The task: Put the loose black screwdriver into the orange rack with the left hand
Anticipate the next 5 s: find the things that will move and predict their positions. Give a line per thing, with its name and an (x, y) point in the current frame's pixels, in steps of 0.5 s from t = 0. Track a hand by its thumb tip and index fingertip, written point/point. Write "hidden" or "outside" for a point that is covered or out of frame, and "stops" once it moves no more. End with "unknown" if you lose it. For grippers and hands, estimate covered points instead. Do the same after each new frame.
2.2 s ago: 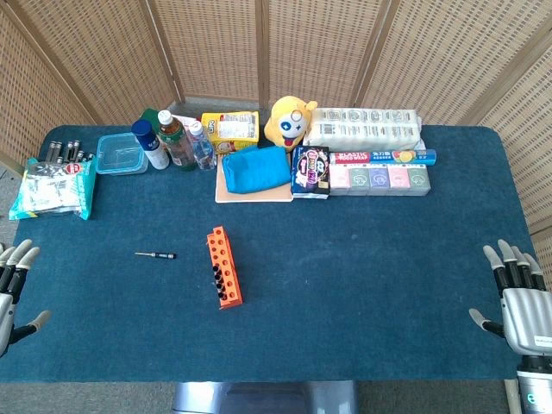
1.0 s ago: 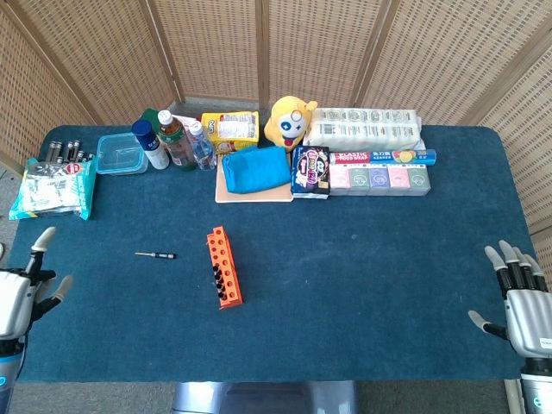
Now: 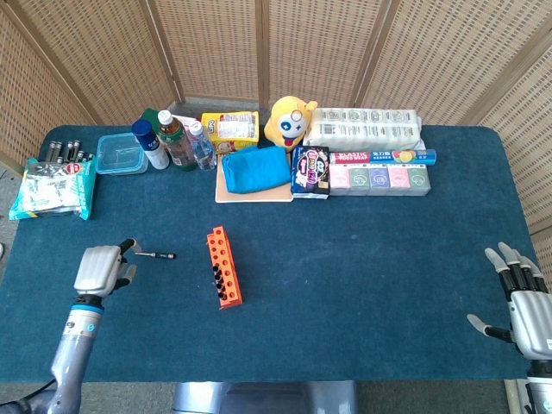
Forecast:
left robot hand: (135, 267)/(140, 250) (147, 269)/(151, 252) (154, 266)/(159, 249) (162, 264)/(167, 249) (165, 263)/(171, 250) (167, 262)/(173, 251) (168, 261)/(174, 252) (169, 261)/(175, 252) (170, 260)/(175, 254) (168, 258)/(173, 253) (158, 252)/(164, 248)

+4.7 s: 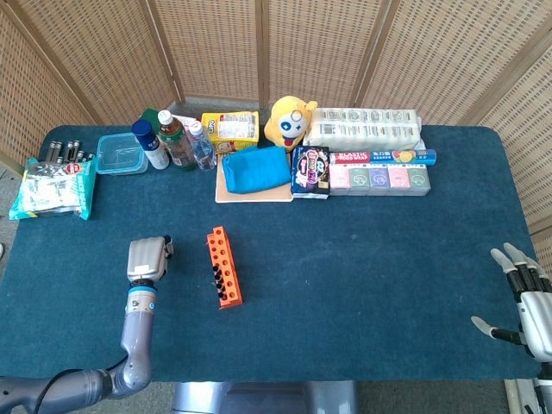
black screwdriver: (154, 254) (143, 247) (145, 244) (166, 245) (193, 250) (203, 255) (202, 256) (202, 257) (206, 258) (209, 259) (212, 261)
left robot hand: (166, 256)/(172, 252) (153, 248)/(159, 245) (147, 245)/(154, 241) (168, 246)/(176, 243) (195, 252)/(203, 249) (204, 257)/(210, 253) (203, 257)/(209, 253) (203, 257)/(209, 254) (205, 259)/(211, 254) (207, 260)/(213, 256) (210, 261)/(215, 257)

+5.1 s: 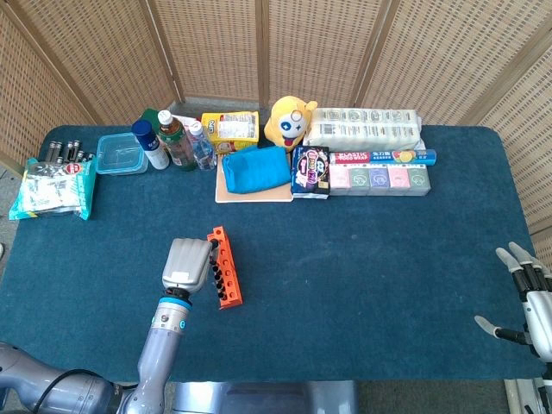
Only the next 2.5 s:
left robot hand: (210, 261)/(216, 257) (210, 262)/(216, 257) (210, 263)/(217, 248) (193, 261)/(201, 221) (147, 254)/(151, 193) (115, 249)/(115, 181)

